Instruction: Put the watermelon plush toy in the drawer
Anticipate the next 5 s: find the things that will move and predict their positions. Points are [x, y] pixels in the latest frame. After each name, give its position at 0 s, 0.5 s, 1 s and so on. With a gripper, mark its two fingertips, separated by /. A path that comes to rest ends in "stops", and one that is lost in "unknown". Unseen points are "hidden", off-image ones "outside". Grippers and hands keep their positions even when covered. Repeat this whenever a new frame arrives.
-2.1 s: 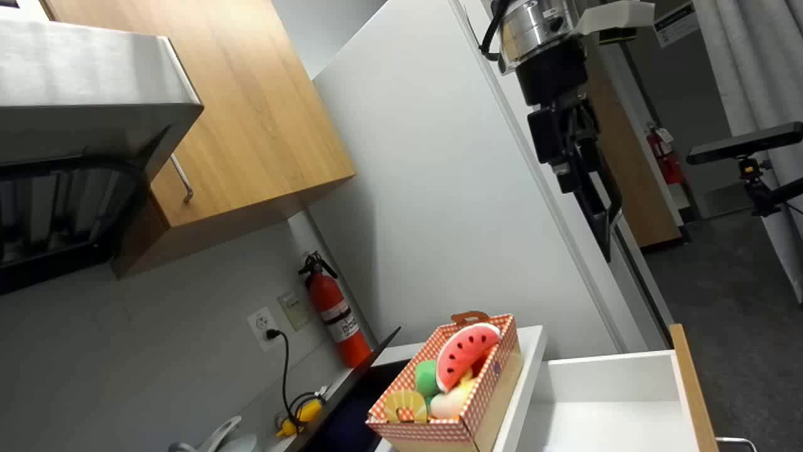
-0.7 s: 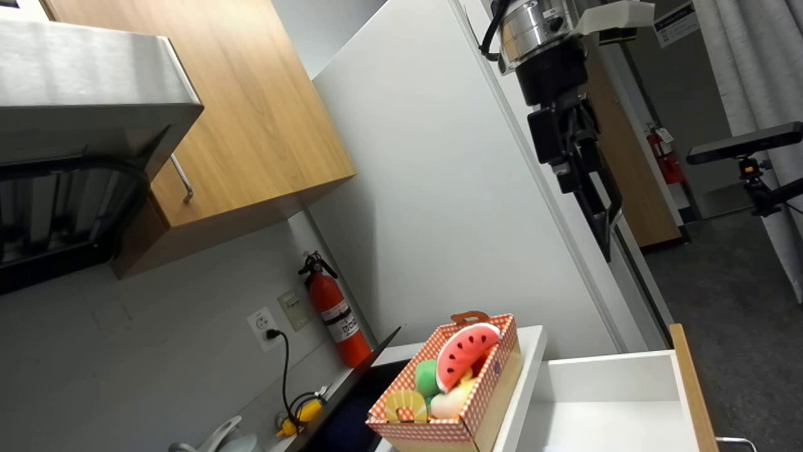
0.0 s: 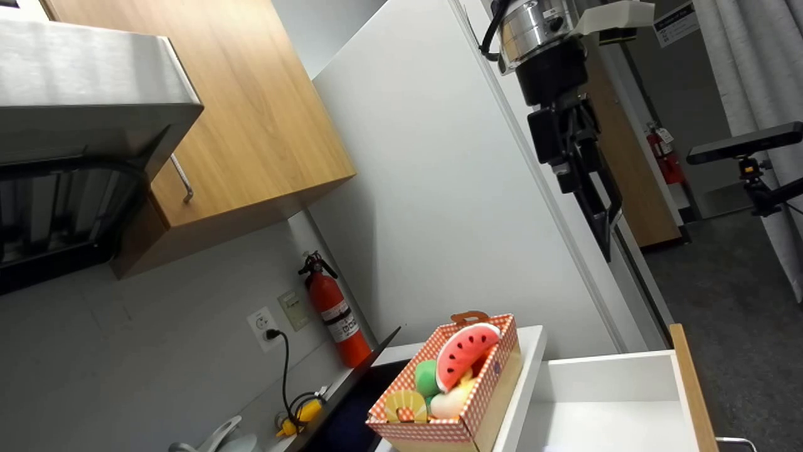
gripper: [595, 170]/[573, 190] [599, 193]/[586, 214] [558, 232]/[552, 257] [511, 261]/[506, 290] [504, 267]/[499, 296] [501, 277]/[496, 309] [482, 294]/[477, 329] [470, 299]/[462, 335] [477, 318]/[469, 355] [479, 336]/[476, 354] [475, 338]/[474, 343]

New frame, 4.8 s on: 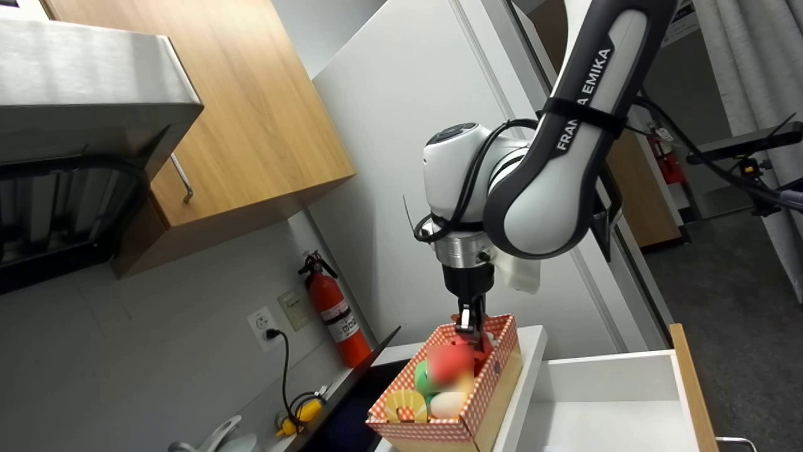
watermelon slice plush toy: [458, 357] [446, 329] [453, 304] [500, 292] [544, 318] [574, 361] [604, 389] [635, 416] [636, 435] stops
gripper: [478, 342]/[477, 347] [463, 321]/[462, 325] [468, 288]/[466, 291] [518, 274]/[517, 277] [559, 296]/[559, 300] [588, 335]/[588, 339] [603, 357]/[604, 362] [612, 362]/[615, 378] [603, 344]/[612, 386] [589, 335]/[597, 382] [567, 312]/[569, 353]

